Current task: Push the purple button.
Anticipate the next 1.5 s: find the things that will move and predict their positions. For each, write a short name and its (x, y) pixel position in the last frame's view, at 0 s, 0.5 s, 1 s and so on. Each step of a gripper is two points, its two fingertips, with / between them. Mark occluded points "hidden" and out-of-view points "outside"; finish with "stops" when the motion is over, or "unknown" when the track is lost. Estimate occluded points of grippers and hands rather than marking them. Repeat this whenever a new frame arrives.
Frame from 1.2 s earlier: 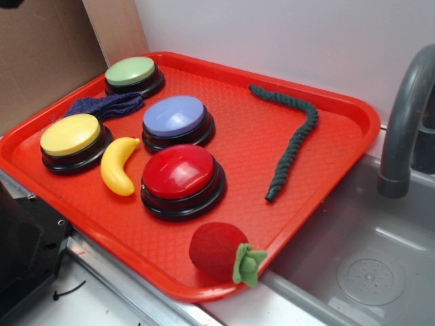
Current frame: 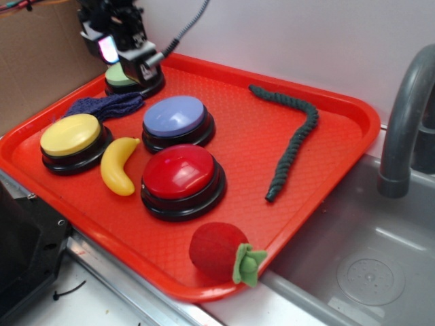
robot's right gripper: (118, 64)/(150, 78) (153, 101)/(182, 117) (152, 104)/(181, 122) (143, 86)/(174, 101)

